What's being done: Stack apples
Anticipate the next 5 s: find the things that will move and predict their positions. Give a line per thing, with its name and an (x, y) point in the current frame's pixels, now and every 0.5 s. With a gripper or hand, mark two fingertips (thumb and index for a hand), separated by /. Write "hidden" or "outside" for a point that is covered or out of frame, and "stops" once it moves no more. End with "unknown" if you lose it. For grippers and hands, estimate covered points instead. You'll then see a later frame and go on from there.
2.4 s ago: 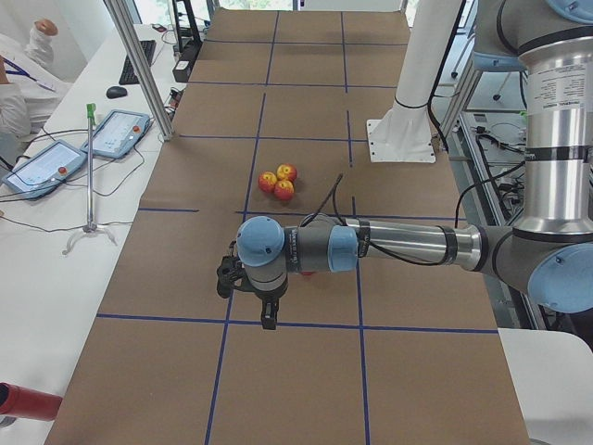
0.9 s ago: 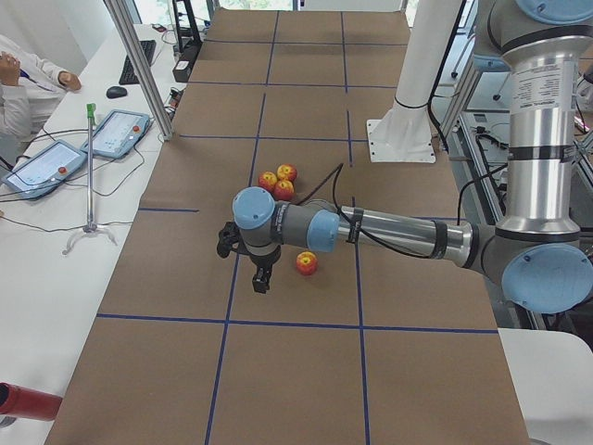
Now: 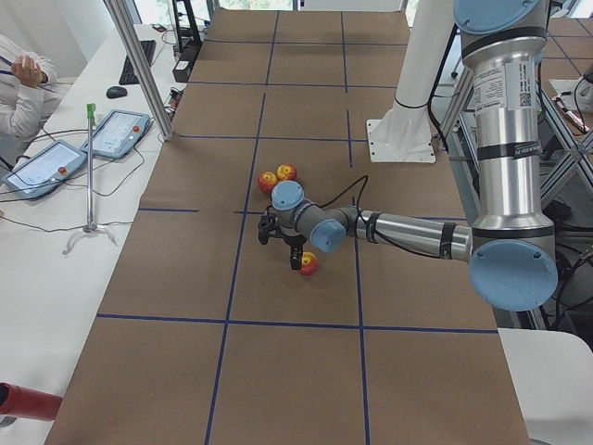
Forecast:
red-yellow apple: (307, 263) (307, 263) (306, 262) (306, 261) (299, 237) (290, 207) (281, 176) (280, 171) stops
human hand on the left: (37, 69)/(30, 57) (28, 58)/(21, 48) (21, 57)/(13, 47) (15, 62)/(6, 50) (15, 62)/(5, 51) (17, 61)/(6, 52) (18, 60)/(7, 52) (21, 61)/(10, 52) stops
human hand on the right: (25, 60)/(16, 62) (20, 53)/(8, 52) (18, 56)/(7, 53) (18, 65)/(8, 60) (18, 67)/(7, 62) (17, 66)/(6, 62) stops
robot's left gripper: (299, 267)/(301, 243) (304, 273)/(306, 249) (308, 277)/(310, 253) (309, 275)/(311, 255) (299, 236)/(299, 219) (290, 190)/(288, 174) (284, 182)/(282, 167) stops

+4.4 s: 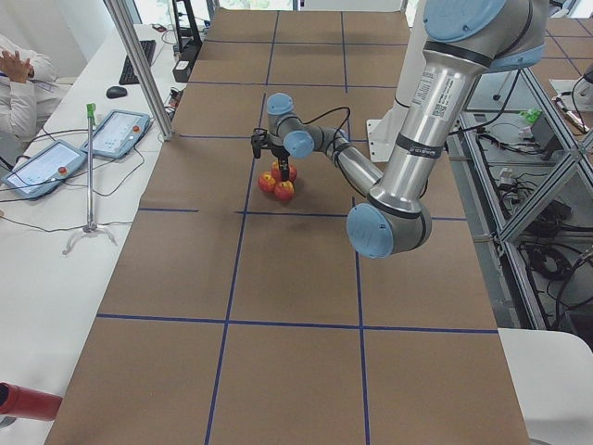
human hand on the left: (27, 61)/(17, 51) (23, 63)/(14, 53) (20, 64)/(12, 56) (16, 61)/(9, 53) (15, 57)/(8, 49) (21, 59)/(14, 51) (25, 61)/(18, 53) (23, 63)/(15, 55) stops
human hand on the right: (19, 63)/(5, 58) (16, 62)/(4, 58) (14, 60)/(3, 58) (13, 55)/(3, 54) (13, 49)/(3, 49) (14, 50)/(3, 53) (14, 51)/(3, 56) outside outside outside outside
robot's left gripper: (284, 181)/(282, 167) (284, 182)/(281, 166) (284, 182)/(281, 164) (276, 173)/(275, 153) (275, 203)/(279, 181) (281, 273)/(292, 246) (287, 344)/(299, 311) (280, 332)/(284, 298) (276, 326)/(280, 292) (272, 322)/(277, 288) (271, 322)/(276, 288)

